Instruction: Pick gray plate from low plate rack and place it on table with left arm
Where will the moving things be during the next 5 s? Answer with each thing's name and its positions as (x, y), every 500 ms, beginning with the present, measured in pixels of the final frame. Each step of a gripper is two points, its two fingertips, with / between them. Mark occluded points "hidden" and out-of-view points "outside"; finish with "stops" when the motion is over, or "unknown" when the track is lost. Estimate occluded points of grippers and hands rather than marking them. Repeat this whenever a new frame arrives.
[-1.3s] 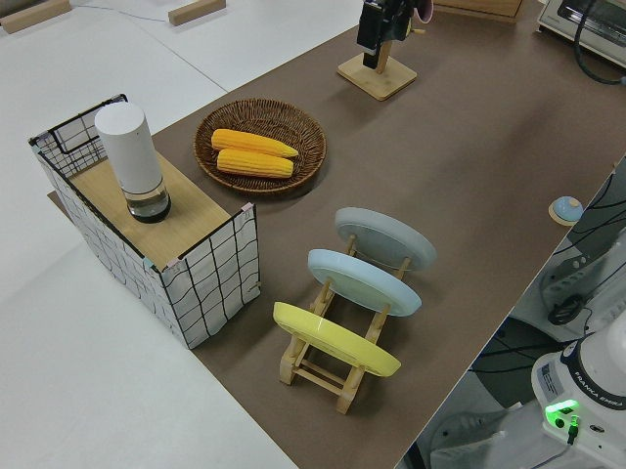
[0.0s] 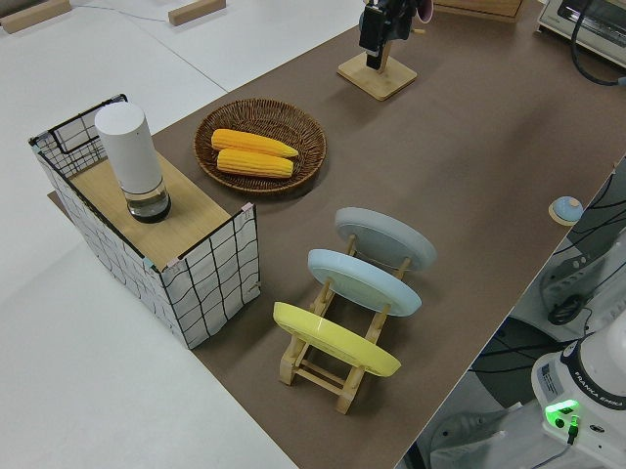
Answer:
gray plate: (385, 239) (385, 239) (385, 239) (385, 239) (385, 239) (385, 239) (385, 239) (386, 239) (386, 238) (387, 233) (391, 223)
black robot gripper: (373, 66)/(402, 37) (394, 86)/(422, 55) (416, 106)/(443, 72) (429, 128)/(455, 93) (406, 163)/(434, 127) (383, 197)/(413, 161) (369, 225)/(399, 189) (369, 237)/(393, 207) (373, 234)/(382, 221) (376, 230)/(380, 221) (379, 219)/(384, 211)

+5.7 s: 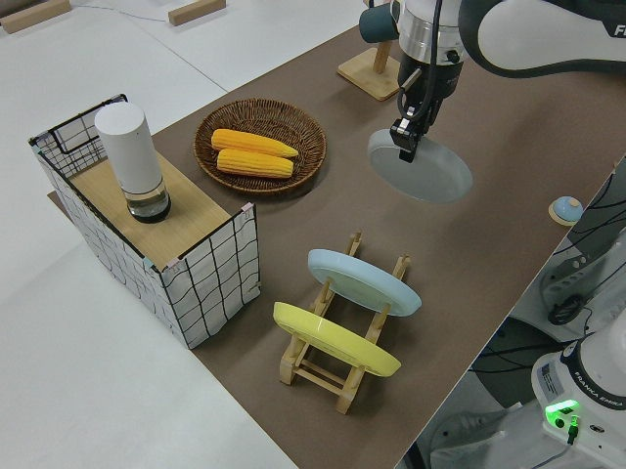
gray plate: (421, 166) (439, 149) (458, 132) (445, 157) (440, 172) (437, 185) (434, 198) stops
black robot gripper: (406, 160)/(410, 151) (423, 147)/(427, 139) (440, 134)/(444, 126) (427, 161)/(430, 153) (420, 176)/(423, 168) (414, 188)/(417, 180) (409, 201)/(412, 193) (398, 193)/(411, 170) (386, 182)/(412, 143) (384, 138)/(415, 105) (381, 94)/(419, 68)

